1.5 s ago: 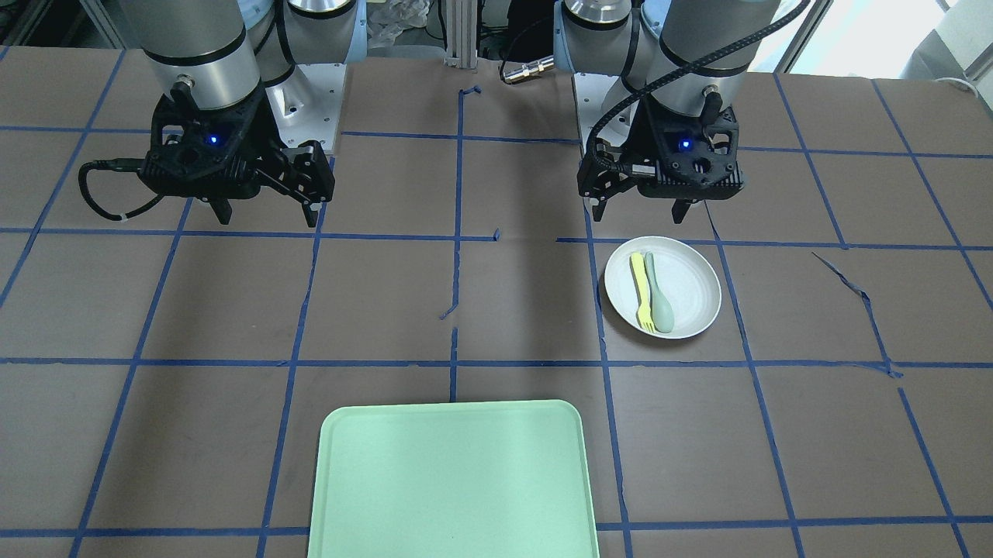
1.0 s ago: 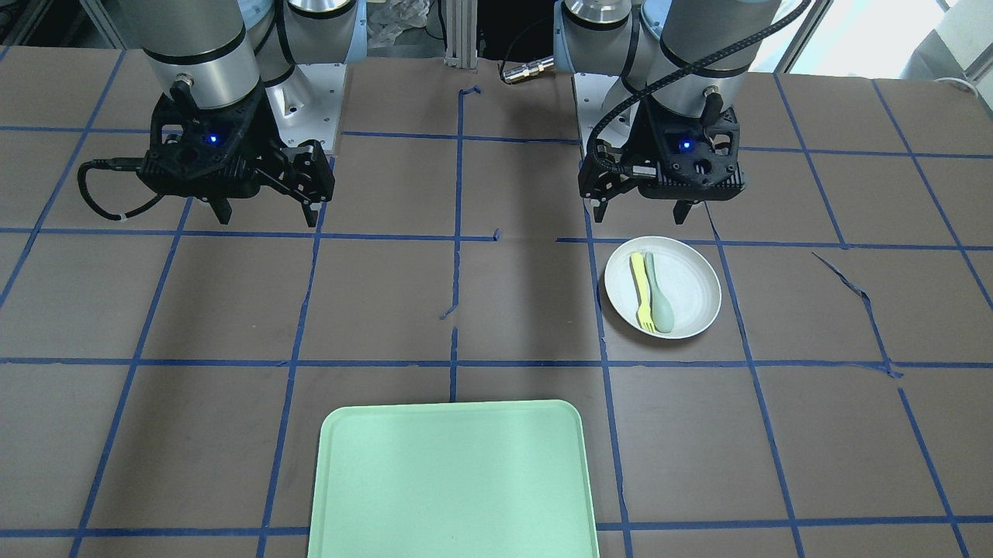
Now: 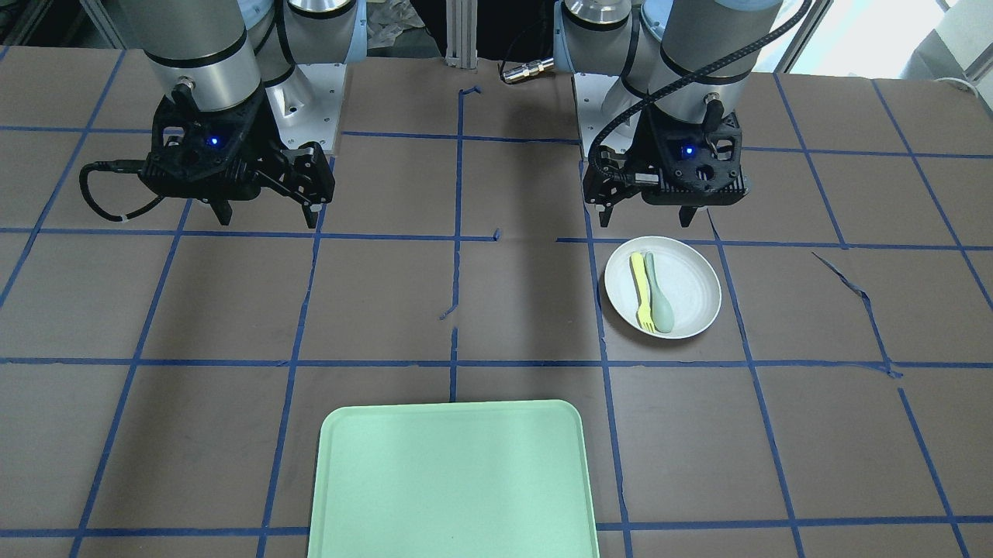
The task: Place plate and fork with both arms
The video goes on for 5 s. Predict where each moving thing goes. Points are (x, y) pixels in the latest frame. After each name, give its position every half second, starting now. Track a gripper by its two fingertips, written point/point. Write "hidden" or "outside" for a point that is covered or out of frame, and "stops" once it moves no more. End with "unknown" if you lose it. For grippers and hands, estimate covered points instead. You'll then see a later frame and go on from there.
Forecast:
white round plate: (663, 287) (663, 287) (663, 287) (663, 287) (663, 287) (663, 287) (655, 301) (637, 327) (558, 418) (490, 493) (477, 494)
yellow plastic fork: (641, 291) (641, 291) (641, 291) (641, 291) (641, 291) (641, 291) (634, 307) (617, 335) (535, 425) (465, 499) (452, 501)
pale green spoon: (658, 295) (658, 295) (658, 295) (658, 295) (658, 295) (658, 295) (651, 308) (634, 333) (556, 418) (488, 489) (475, 490)
robot's left gripper: (678, 222)/(605, 222) (678, 221)/(605, 221) (681, 235)/(611, 236) (730, 289)/(675, 292) (738, 287)/(697, 287) (720, 288)/(702, 288) (715, 291)/(713, 291) (699, 318)/(697, 318) (637, 412)/(635, 411) (551, 503)/(548, 502) (525, 503)/(523, 503)

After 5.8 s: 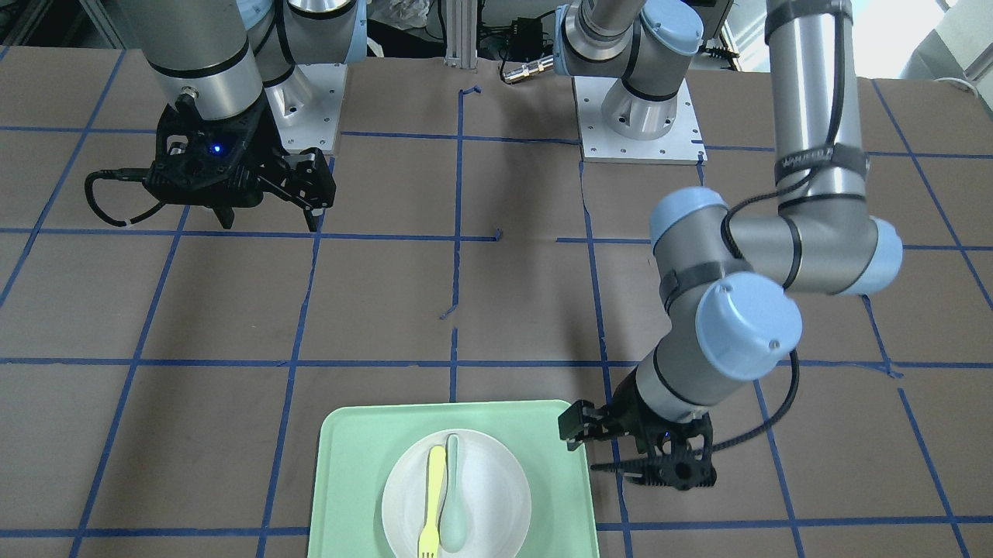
robot's left gripper: (632, 446)/(570, 444) (658, 310)/(587, 307) (660, 225)/(588, 222) (659, 218)/(588, 216) (660, 218)/(589, 216) (664, 219)/(593, 217) stops
robot's right gripper: (313, 227)/(235, 224) (314, 225)/(236, 222) (313, 227)/(235, 224) (326, 254)/(250, 249) (412, 380)/(339, 382) (447, 439)/(383, 441) (454, 468)/(410, 469) (445, 474)/(422, 474) (445, 481)/(423, 482) stops

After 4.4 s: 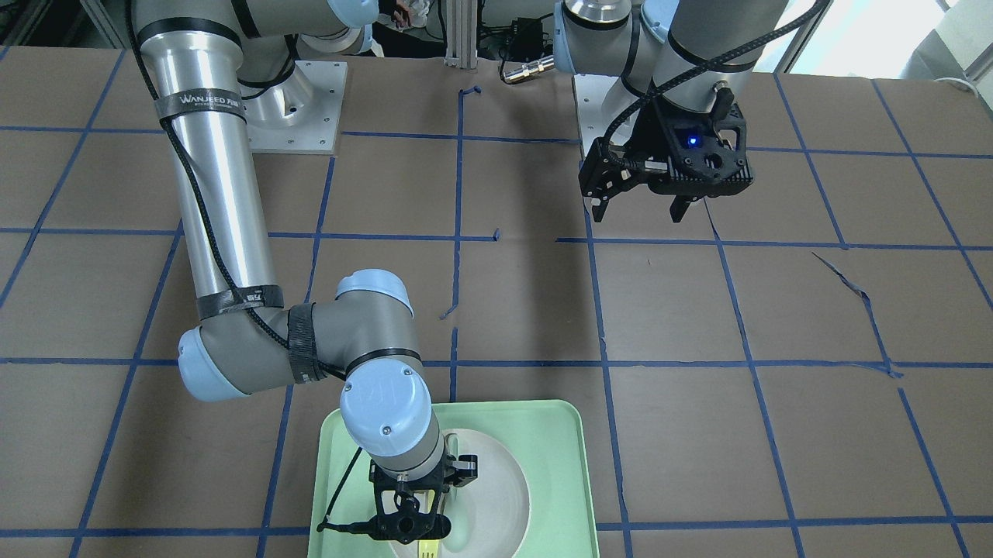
yellow plastic fork: (433, 504) (433, 504) (407, 509) (378, 514) (363, 510) (353, 502) stops
robot's right gripper: (446, 485)/(424, 485) (442, 485)/(426, 485) (441, 485)/(428, 486) (410, 488)/(396, 488) (357, 484)/(343, 485) (359, 472)/(345, 474) (372, 448)/(315, 456) (282, 306)/(201, 316) (256, 180)/(172, 186) (254, 210)/(176, 199) (273, 196)/(194, 183)

